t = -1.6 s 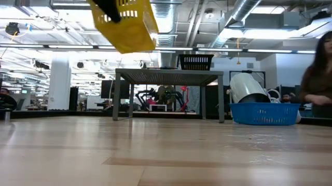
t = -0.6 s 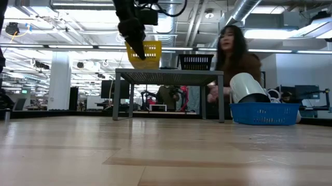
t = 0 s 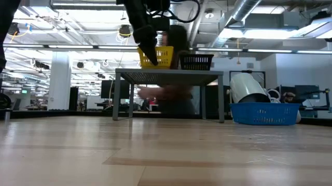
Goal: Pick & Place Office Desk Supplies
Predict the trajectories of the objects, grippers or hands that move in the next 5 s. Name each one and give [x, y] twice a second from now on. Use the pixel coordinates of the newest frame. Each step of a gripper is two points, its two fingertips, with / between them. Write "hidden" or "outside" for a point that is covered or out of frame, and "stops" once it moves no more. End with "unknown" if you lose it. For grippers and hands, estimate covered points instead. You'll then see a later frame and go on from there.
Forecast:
yellow plastic basket: [156, 58] [159, 57] [161, 57] [162, 58] stops
robot's left gripper: [154, 63]/[154, 63] [159, 62]/[159, 62] [160, 61]/[160, 61] [163, 64]/[163, 64] [162, 65]/[162, 65] [160, 59]/[161, 58] [156, 43]/[157, 40] [161, 45]/[163, 42] [149, 5]/outside outside outside
robot's right gripper: outside outside outside outside outside outside outside outside [255, 35]/[261, 38] [242, 72]/[247, 73] [242, 90]/[246, 90]

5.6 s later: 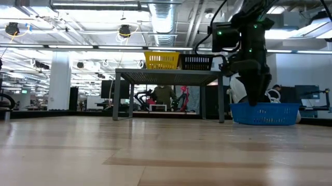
blue plastic basket: [265, 114] [270, 114] [295, 114] [292, 105] [274, 104] [190, 100] [165, 100] [161, 100] [161, 110] stops
robot's right gripper: [251, 106]/[255, 106] [255, 113]/[258, 113] [262, 112]/[262, 112] [257, 93]/[257, 93] [227, 92]/[227, 92] [145, 83]/[145, 84] [115, 77]/[115, 77] [117, 65]/[119, 73] [118, 26]/[125, 48] outside outside

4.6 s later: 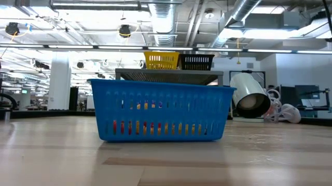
robot's left gripper: outside outside outside [131, 29]/[100, 23] [117, 63]/[75, 65] [120, 97]/[79, 102] [128, 106]/[89, 110] [125, 110]/[92, 113] [109, 112]/[82, 114] [109, 115]/[85, 116] [102, 117]/[89, 118]
robot's right gripper: outside outside outside outside outside/[294, 12] [300, 15]/[295, 29] stops

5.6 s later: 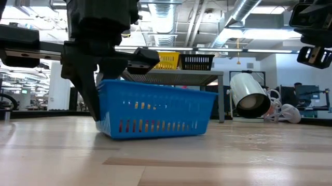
blue plastic basket: [154, 109] [142, 86] [130, 62] [119, 47] [111, 38] [112, 40] [115, 47] [119, 51] [123, 56] [127, 59] [128, 58]
robot's left gripper: [99, 118]/[99, 118] [98, 97]/[98, 97] [101, 65]/[101, 65] [95, 48]/[95, 48] [95, 39]/[95, 39] [101, 40]/[101, 40] [109, 47]/[109, 47] [114, 52]/[114, 52] [120, 59]/[120, 59] [124, 61]/[124, 61] [126, 61]/[126, 61]

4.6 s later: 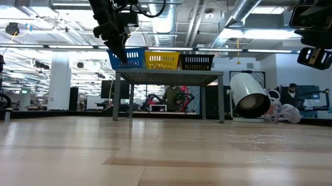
robot's left gripper: [125, 61]/[125, 61] [126, 61]/[126, 61] [127, 60]/[127, 60] [127, 60]/[127, 60] [127, 60]/[127, 60] [129, 60]/[128, 60] [130, 58]/[128, 58] [132, 52]/[131, 52] [134, 43]/[133, 42] [121, 32]/[121, 32] [106, 45]/[106, 45]

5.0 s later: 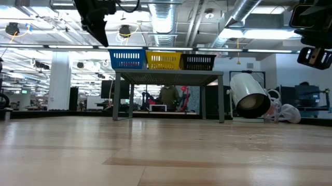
robot's left gripper: [106, 45]/[106, 45] [108, 50]/[108, 50] [107, 51]/[107, 51] [111, 57]/[111, 57] [112, 57]/[112, 57] [114, 56]/[114, 56] [115, 56]/[115, 56] [115, 56]/[115, 56] [116, 55]/[116, 55] [114, 54]/[114, 54] [98, 34]/[98, 34]

